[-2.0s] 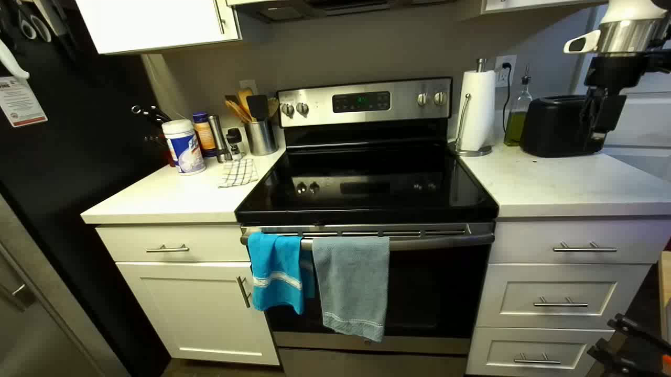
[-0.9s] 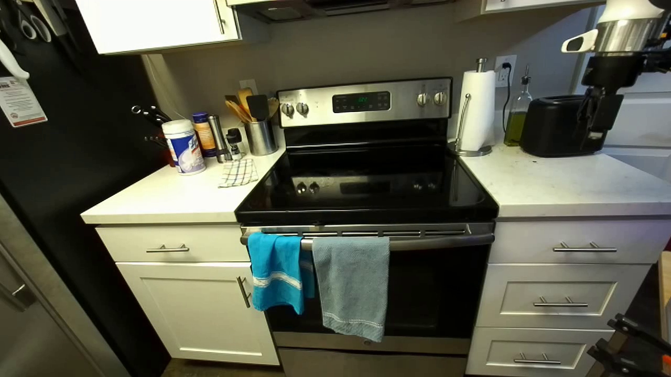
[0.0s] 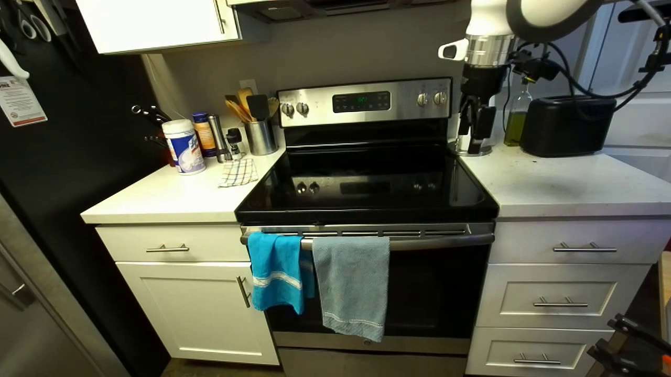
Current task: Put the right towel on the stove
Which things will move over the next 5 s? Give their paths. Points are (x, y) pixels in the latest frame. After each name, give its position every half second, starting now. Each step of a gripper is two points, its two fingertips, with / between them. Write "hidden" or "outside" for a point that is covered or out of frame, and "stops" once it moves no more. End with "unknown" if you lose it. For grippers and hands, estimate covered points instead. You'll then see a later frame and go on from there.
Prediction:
gripper: (463, 135)/(472, 152) (431, 161)/(440, 180) (411, 183)/(421, 203) (390, 196)/(399, 217) (375, 208)/(383, 230) (366, 215)/(373, 237) (365, 215)/(372, 236) (359, 215)/(365, 237) (351, 222)/(357, 244) (346, 236)/(346, 259) (350, 234)/(346, 257)

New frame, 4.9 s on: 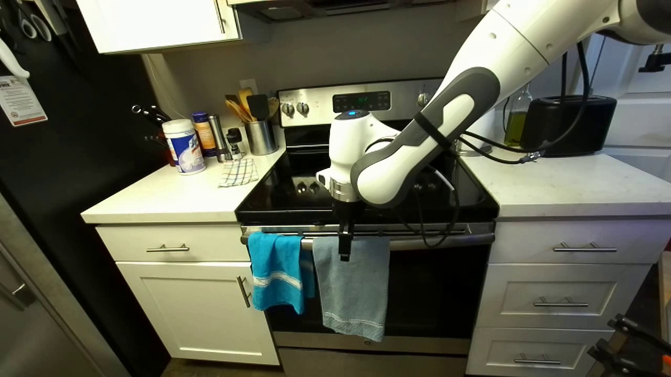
grey-blue towel: (352, 286) (352, 286) (352, 286) (352, 286) (352, 286) (351, 285) (347, 284) (346, 280) (343, 263) (341, 245) (344, 223)
gripper: (348, 235)/(345, 258) (353, 230)/(349, 251) (345, 232)/(339, 254) (340, 234)/(335, 255) (341, 235)/(336, 256) (340, 237)/(338, 248) (336, 239)/(336, 241) (336, 238)/(335, 240) (333, 222)/(332, 224) (333, 195)/(332, 197) (339, 163)/(338, 165)

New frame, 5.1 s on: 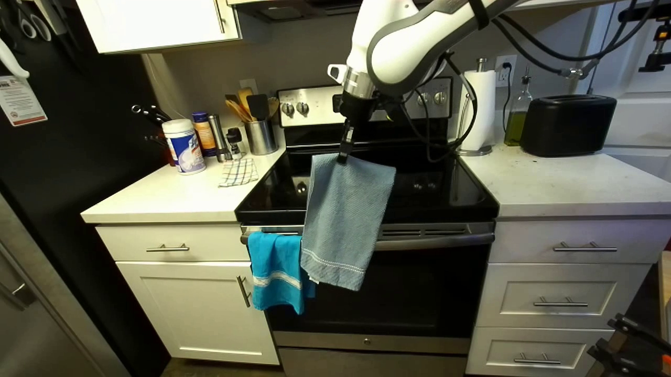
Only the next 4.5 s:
grey-blue towel: (345, 220) (365, 203) (375, 192) (378, 183) (380, 173) (379, 183) stops
gripper: (341, 160)/(341, 162) (369, 141)/(369, 143) (380, 137)/(380, 138) (383, 138)/(383, 139) (383, 131)/(383, 132) (381, 129)/(379, 136) (371, 129)/(368, 142) (347, 141)/(343, 154) (327, 160)/(320, 174) (326, 179)/(315, 193)

